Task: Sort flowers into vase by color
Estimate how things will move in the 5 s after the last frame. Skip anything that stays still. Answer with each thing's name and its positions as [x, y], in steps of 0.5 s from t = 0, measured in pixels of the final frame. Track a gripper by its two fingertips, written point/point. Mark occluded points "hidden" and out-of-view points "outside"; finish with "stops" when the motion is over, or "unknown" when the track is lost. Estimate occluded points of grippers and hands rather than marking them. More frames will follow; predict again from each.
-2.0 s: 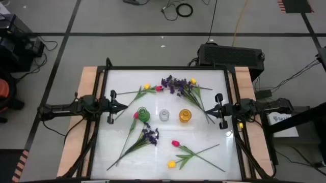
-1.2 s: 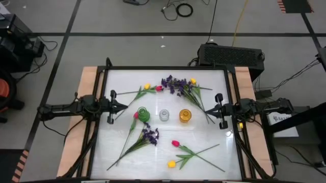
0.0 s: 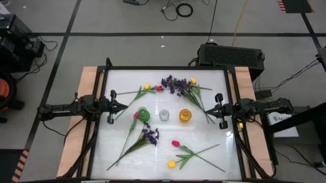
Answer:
robot's left gripper: [128, 107]/[128, 108] [128, 107]/[128, 108] [127, 105]/[127, 106] [128, 105]/[128, 106] [126, 103]/[126, 104] [119, 93]/[119, 93] [126, 88]/[126, 89] [140, 103]/[140, 104] [147, 101]/[147, 102] [137, 78]/[139, 83] [128, 87]/[132, 91]
robot's right gripper: [205, 112]/[205, 112] [205, 112]/[205, 112] [205, 112]/[205, 112] [205, 112]/[205, 112] [205, 112]/[205, 112] [205, 112]/[205, 112] [205, 112]/[205, 112] [208, 106]/[208, 106] [201, 99]/[201, 99] [196, 99]/[196, 99] [196, 97]/[196, 97]

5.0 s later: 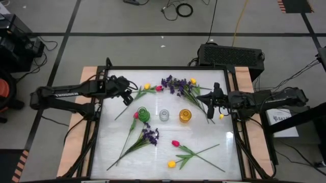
yellow tulip: [135, 99] [135, 99] [135, 99] [135, 99] [135, 99] [136, 94] [138, 86] [144, 79] [147, 85] [150, 90] [154, 93]
robot's left gripper: [128, 87]/[132, 91] [130, 96]/[133, 99] [130, 99]/[133, 103] [130, 100]/[132, 104] [130, 100]/[133, 104] [132, 102]/[132, 102] [133, 94]/[133, 94] [141, 85]/[141, 85] [143, 91]/[143, 91] [149, 98]/[149, 99] [152, 100]/[152, 100]
robot's right gripper: [196, 97]/[196, 97] [196, 97]/[196, 97] [196, 97]/[196, 97] [196, 97]/[196, 97] [196, 97]/[196, 97] [196, 97]/[196, 97] [196, 97]/[196, 97] [185, 97]/[185, 97] [162, 97]/[162, 95] [149, 100]/[149, 95] [149, 102]/[149, 97]

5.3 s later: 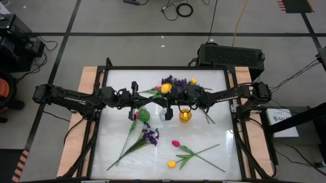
yellow tulip: [156, 96] [174, 93] [193, 92] [201, 94] [195, 96] [192, 98] [193, 98] [194, 98] [193, 98] [190, 97] [189, 96]
robot's left gripper: [152, 100]/[152, 100] [150, 94]/[150, 103] [150, 92]/[150, 101] [151, 92]/[152, 100] [171, 95]/[172, 104] [180, 96]/[181, 105] [178, 101]/[179, 110] [177, 101]/[178, 111] [176, 102]/[177, 111] stops
robot's right gripper: [149, 99]/[149, 99] [157, 100]/[157, 100] [191, 96]/[191, 96] [195, 101]/[195, 101] [186, 102]/[186, 102] [185, 103]/[185, 103] [196, 102]/[196, 102] [192, 100]/[192, 100] [188, 100]/[188, 100] [186, 101]/[186, 101] [185, 103]/[186, 100]

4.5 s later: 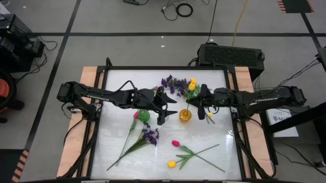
yellow tulip: [200, 98] [200, 98] [200, 98] [200, 98] [200, 98] [200, 98] [200, 98] [200, 97] [200, 91] [197, 82] [203, 76]
robot's right gripper: [186, 101]/[186, 101] [185, 103]/[186, 100] [189, 107]/[192, 98] [203, 97]/[210, 91] [201, 92]/[208, 88] [201, 96]/[207, 93] [199, 97]/[203, 95] [200, 95]/[201, 95] [200, 90]/[200, 90] [196, 80]/[196, 80] [203, 73]/[203, 73]

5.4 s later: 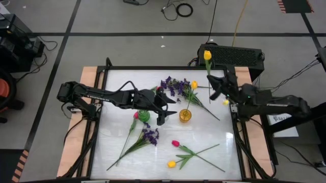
yellow tulip: [209, 72] [210, 85] [199, 98] [187, 104] [181, 107] [178, 108] [177, 106] [177, 102] stops
robot's left gripper: [176, 102]/[176, 112] [179, 103]/[180, 113] [182, 101]/[183, 112] [183, 102]/[184, 113] [184, 105]/[184, 114] [184, 111]/[184, 111] [184, 109]/[184, 110] [181, 103]/[182, 103] [183, 104]/[183, 105] [183, 106]/[183, 107] [182, 105]/[183, 111]
robot's right gripper: [207, 76]/[207, 76] [209, 90]/[209, 90] [197, 101]/[197, 101] [182, 107]/[182, 107] [177, 109]/[177, 109] [177, 109]/[177, 109] [182, 111]/[183, 104] [196, 111]/[197, 100] stops

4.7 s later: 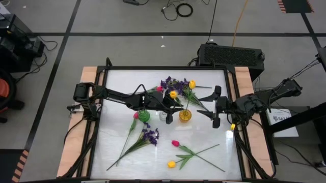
pink tulip: [195, 155] [195, 155] [195, 155] [195, 155] [195, 155] [195, 155] [195, 153] [194, 151] [194, 131] [180, 120] [171, 114]
robot's left gripper: [183, 106]/[183, 109] [181, 105]/[182, 112] [172, 101]/[173, 112] [162, 101]/[164, 112] [161, 108]/[162, 120] [161, 114]/[162, 126] [161, 114]/[163, 127] [161, 114]/[163, 127] [165, 112]/[166, 125] [172, 114]/[172, 128] [175, 112]/[175, 124]
robot's right gripper: [197, 111]/[198, 100] [197, 112]/[198, 102] [198, 116]/[199, 104] [203, 138]/[201, 126] [199, 149]/[200, 141] [190, 153]/[191, 146] [189, 151]/[190, 147] [189, 148]/[189, 148] [190, 127]/[190, 127] [178, 119]/[178, 119] [169, 113]/[169, 113]

